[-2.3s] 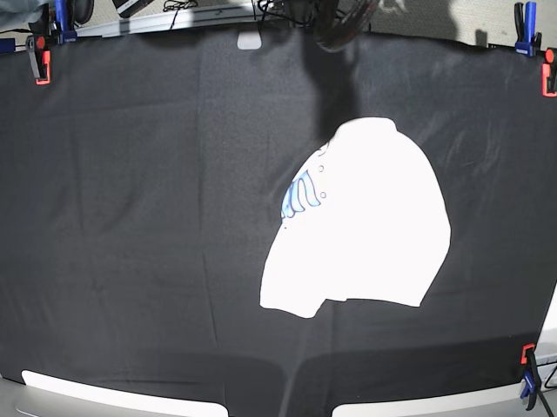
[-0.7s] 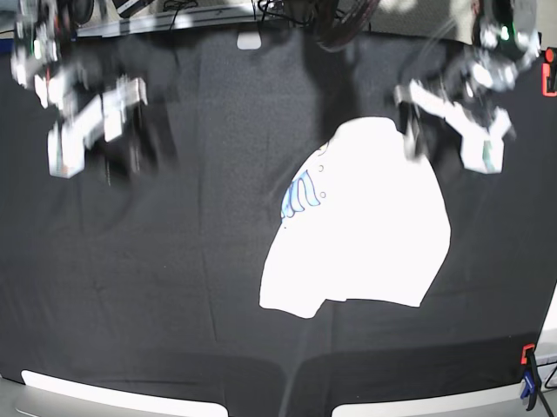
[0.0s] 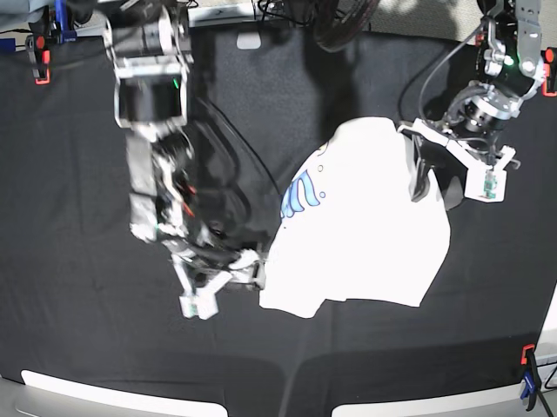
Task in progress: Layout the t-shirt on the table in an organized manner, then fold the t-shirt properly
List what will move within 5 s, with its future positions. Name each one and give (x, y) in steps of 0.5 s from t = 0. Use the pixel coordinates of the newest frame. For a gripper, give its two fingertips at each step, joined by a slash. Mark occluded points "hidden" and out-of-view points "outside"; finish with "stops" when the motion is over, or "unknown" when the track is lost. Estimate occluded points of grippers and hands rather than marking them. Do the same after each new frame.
white printed t-shirt: (361, 222) (361, 222) (324, 213) (261, 200) (187, 182) (104, 158) (90, 156) stops
robot's left gripper: (445, 202)/(416, 196) (445, 202)/(416, 196) (445, 202)/(416, 196) (445, 201)/(416, 195) (445, 202)/(416, 196) (438, 202)/(409, 197) (438, 202)/(409, 197) (307, 189)/(283, 164) (268, 178)/(251, 152) (299, 172)/(284, 146) (299, 171)/(284, 146)
robot's right gripper: (254, 282)/(233, 281) (291, 259)/(271, 256) (286, 251)/(285, 251) (218, 203)/(217, 204) (80, 141)/(79, 141) outside outside (0, 151)/outside (88, 158)/(67, 160) (151, 163)/(127, 170) (155, 144)/(134, 149)

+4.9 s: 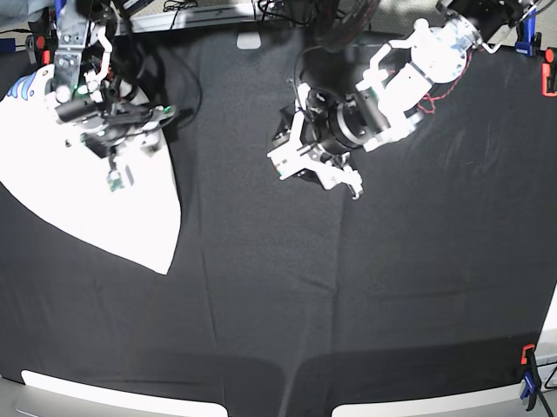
white printed t-shirt: (90, 156) (104, 153) (126, 146) (126, 144) (126, 145) (125, 147) (165, 158) (203, 166) (212, 167) stops
robot's left gripper: (299, 171)/(284, 145) (299, 171)/(283, 145) (359, 213)/(343, 190) (398, 218)/(378, 198) (390, 214)/(370, 193) (390, 214)/(370, 193) (416, 225)/(396, 205) (446, 231)/(426, 213) (428, 231)/(409, 211) (429, 228)/(415, 204) (384, 200)/(381, 182)
robot's right gripper: (150, 147)/(127, 153) (160, 153)/(160, 153) (287, 96)/(287, 96) (251, 157)/(229, 170) (199, 214)/(175, 211) (199, 205)/(198, 205) (317, 207)/(317, 207) (362, 190)/(362, 190) (330, 197)/(308, 219) (348, 221)/(319, 245) (182, 197)/(148, 206)

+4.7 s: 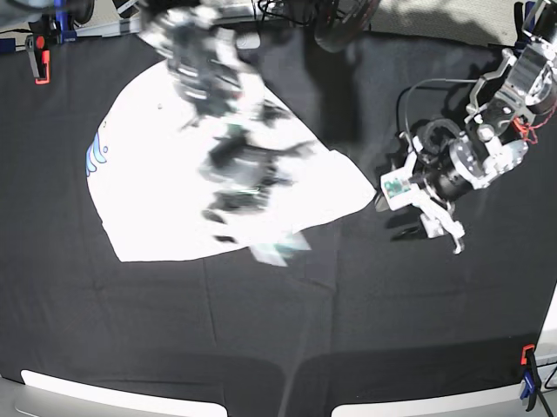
white printed t-shirt: (212, 167) (212, 167) (212, 167) (212, 167) (212, 167) (213, 168) (213, 168) (213, 168) (220, 171) (223, 194) (216, 219)
robot's left gripper: (402, 239)/(390, 213) (358, 168)/(357, 151) (360, 181)/(358, 163) (366, 185)/(364, 168) (326, 184)/(324, 168) (343, 185)/(343, 184) (342, 185)/(342, 185) (343, 185)/(342, 184) (349, 188)/(348, 187) (374, 239)/(374, 238) (406, 301)/(405, 301)
robot's right gripper: (297, 225)/(264, 244) (129, 173)/(97, 178) (83, 153)/(53, 153) (80, 154)/(50, 155) (89, 156)/(58, 158) (151, 152)/(120, 165) (190, 127)/(159, 139) (175, 110)/(157, 117) (169, 130)/(168, 130) (87, 196)/(85, 196) outside

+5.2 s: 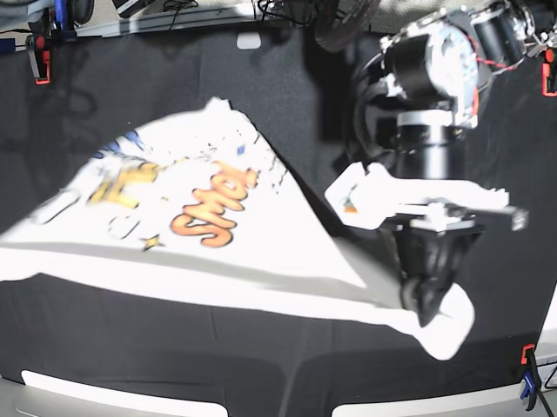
white printed t-shirt: (213, 228) (234, 240) (181, 205) (113, 159) (113, 148) (113, 148) (113, 148) (113, 148) (113, 148) (109, 143) (99, 139)
robot's left gripper: (430, 319)/(428, 319) (496, 331)/(494, 331) (508, 328)/(506, 328) (510, 341)/(509, 341) (317, 193)/(317, 193) (211, 99)/(199, 85) (165, 82)/(154, 68) (153, 90)/(142, 79) (188, 157)/(174, 150) (190, 134)/(177, 130) (159, 63)/(150, 52)

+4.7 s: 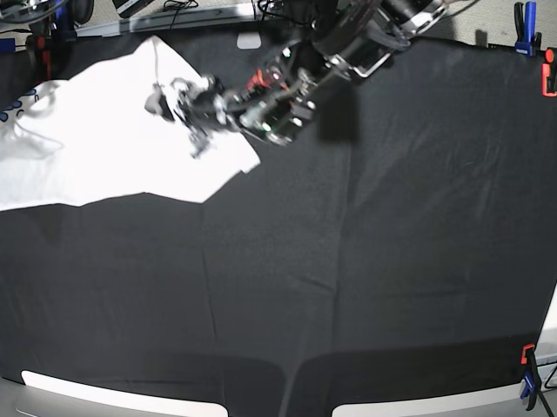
white printed t-shirt: (106, 139) (93, 139) (79, 139) (68, 139) (113, 149) (117, 143) (155, 153) (173, 156) (179, 155) stops
robot's left gripper: (169, 101)/(157, 94) (162, 72)/(152, 61) (152, 78)/(150, 77) (107, 119)/(106, 116) (286, 154)/(285, 152) (244, 166)/(243, 164) (332, 195)/(330, 194) (291, 168)/(274, 147) (286, 183)/(268, 161) (264, 181)/(247, 161) (294, 178)/(278, 158)
robot's right gripper: outside outside outside outside outside outside (4, 142)/(3, 142) (38, 158)/(37, 157) stops

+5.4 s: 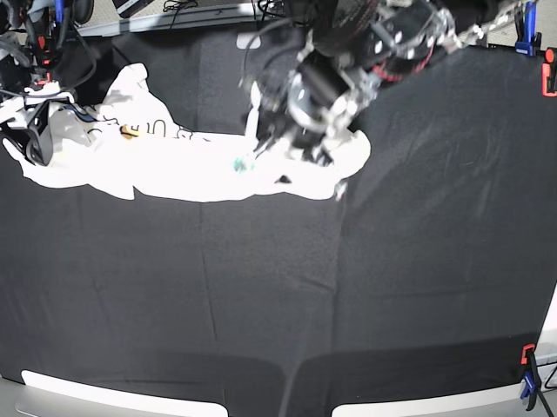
white printed t-shirt: (181, 155) (181, 155) (187, 152) (189, 150) (191, 149) (191, 151) (190, 154) (190, 155) (197, 159) (195, 179) (187, 196)
robot's left gripper: (277, 183)/(259, 163) (288, 170)/(271, 150) (277, 132)/(260, 112) (275, 126)/(259, 107) (276, 117)/(259, 100) (257, 99)/(243, 81) (309, 138)/(299, 121) (328, 131)/(323, 121) (353, 152)/(352, 150) (408, 231)/(405, 230) (396, 220)/(392, 219)
robot's right gripper: (41, 157)/(40, 157) (41, 157)/(39, 157) (41, 157)/(40, 157) (41, 157)/(39, 157) (27, 157)/(26, 157) (27, 157)/(26, 157) (27, 158)/(25, 158) (27, 158)/(25, 158) (23, 165)/(22, 165) outside outside

